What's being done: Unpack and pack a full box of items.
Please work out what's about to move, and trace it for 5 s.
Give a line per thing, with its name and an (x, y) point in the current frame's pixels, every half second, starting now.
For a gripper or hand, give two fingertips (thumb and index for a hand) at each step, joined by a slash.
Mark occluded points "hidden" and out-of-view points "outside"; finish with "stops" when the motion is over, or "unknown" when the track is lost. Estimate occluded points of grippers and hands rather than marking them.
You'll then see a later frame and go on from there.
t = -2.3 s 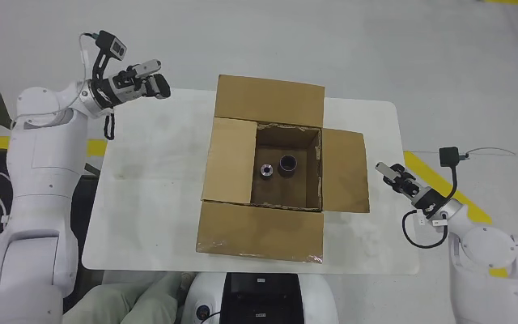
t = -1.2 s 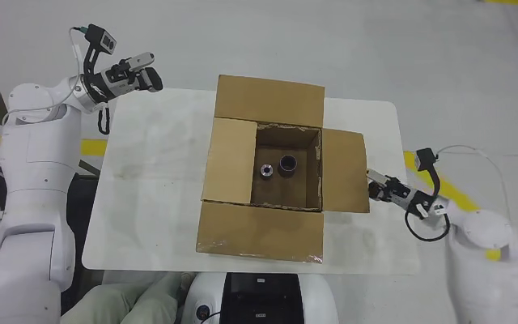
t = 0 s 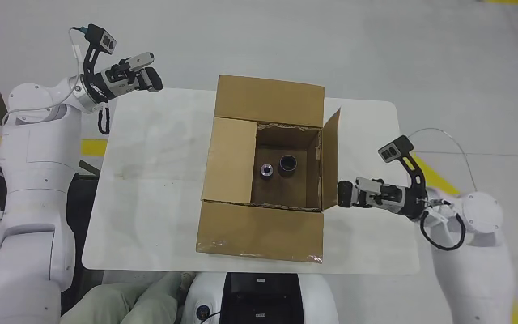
brown cardboard box: (267, 168) (265, 168) (265, 168) (265, 168) (265, 168) (265, 168) (265, 168) (264, 161) (266, 149) stops
robot's right gripper: (359, 182)/(334, 192) (309, 185)/(306, 194) (287, 185)/(300, 191) (299, 190)/(306, 195) (333, 200)/(335, 208) (323, 220)/(330, 229) (306, 244)/(312, 248) (313, 242)/(310, 241) (321, 214)/(313, 214) (314, 177)/(310, 190) (310, 172)/(309, 190)

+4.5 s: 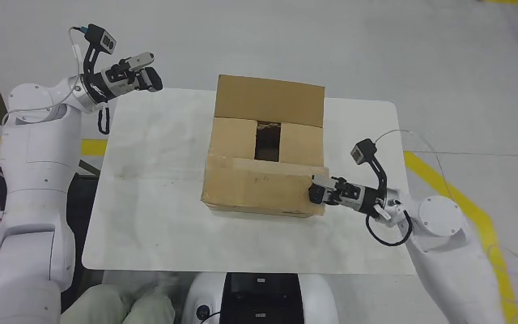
brown cardboard box: (266, 148) (266, 148) (266, 148) (266, 148) (266, 148) (266, 148) (266, 148) (266, 148) (266, 156) (265, 165) (265, 167)
robot's left gripper: (164, 76)/(149, 56) (164, 76)/(149, 56) (164, 76)/(149, 56) (179, 78)/(177, 57) (197, 74)/(202, 56) (211, 82)/(224, 63) (226, 82)/(234, 55) (231, 77)/(220, 40) (231, 90)/(209, 50) (231, 117)/(216, 81) (223, 125)/(211, 92)
robot's right gripper: (314, 177)/(310, 190) (310, 172)/(309, 190) (310, 172)/(309, 190) (310, 172)/(309, 190) (310, 172)/(309, 190) (310, 172)/(309, 190) (310, 172)/(309, 190) (310, 172)/(309, 190) (310, 172)/(309, 190) (310, 172)/(309, 190) (312, 159)/(307, 178)

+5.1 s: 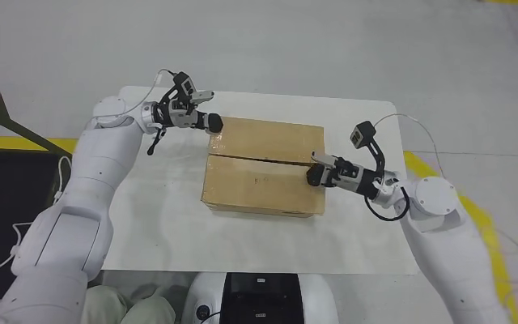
robot's left gripper: (222, 125)/(210, 92) (219, 121)/(203, 86) (189, 99)/(159, 62) (190, 110)/(167, 79) (194, 118)/(175, 94) (184, 117)/(163, 98) (184, 118)/(163, 98) (170, 120)/(141, 104) (179, 154)/(147, 141) (175, 155)/(141, 146) (170, 160)/(131, 148)
robot's right gripper: (314, 153)/(308, 173) (319, 135)/(315, 161) (318, 136)/(316, 164) stops

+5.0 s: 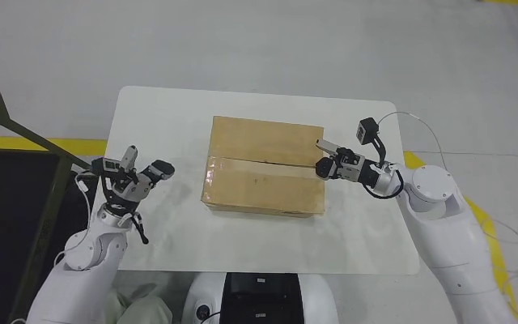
clear tape strip: hidden hidden hidden hidden (150, 146) (158, 141) (171, 137) (196, 140) (215, 147) (220, 153) (225, 159)
robot's left gripper: (170, 160)/(131, 148) (188, 186)/(166, 173) (191, 169)/(172, 156) (177, 156)/(156, 144) (170, 142)/(160, 135) (164, 136)/(157, 132) (175, 128)/(172, 127) (206, 134)/(205, 133) (230, 142)/(230, 142) (237, 149)/(233, 151) (251, 159)/(238, 165)

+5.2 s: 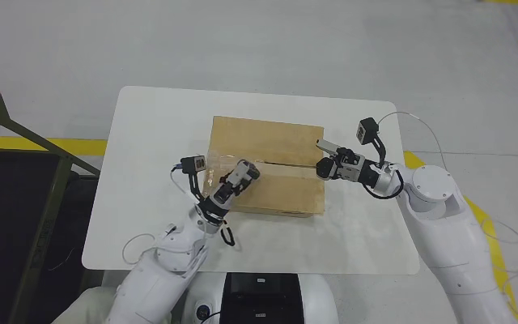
robot's left gripper: (255, 161)/(245, 166) (271, 166)/(266, 175) (272, 171)/(263, 189) (208, 149)/(185, 161) (161, 131)/(137, 127) (140, 123)/(119, 110) (137, 121)/(117, 107) stops
robot's right gripper: (318, 140)/(317, 167) (318, 140)/(317, 167) (318, 140)/(317, 167) (318, 140)/(317, 167) (318, 140)/(317, 167) (318, 140)/(317, 167) (318, 140)/(317, 167) (318, 140)/(317, 167) (307, 136)/(303, 164) (263, 135)/(271, 163) (263, 135)/(270, 163)

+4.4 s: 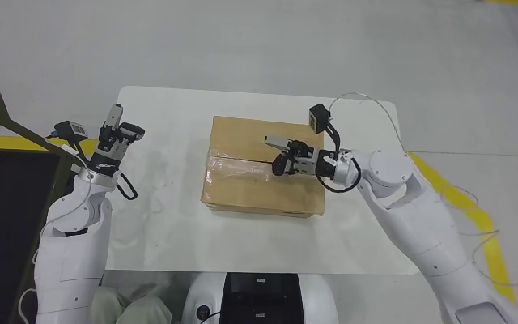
robot's right gripper: (267, 136)/(274, 164) (263, 135)/(271, 163) (230, 143)/(244, 171) (233, 145)/(254, 175) (272, 144)/(287, 176) (303, 146)/(314, 182) (303, 156)/(311, 193) (306, 162)/(314, 195) (310, 181)/(310, 181) (305, 175)/(305, 175) (302, 156)/(302, 156)

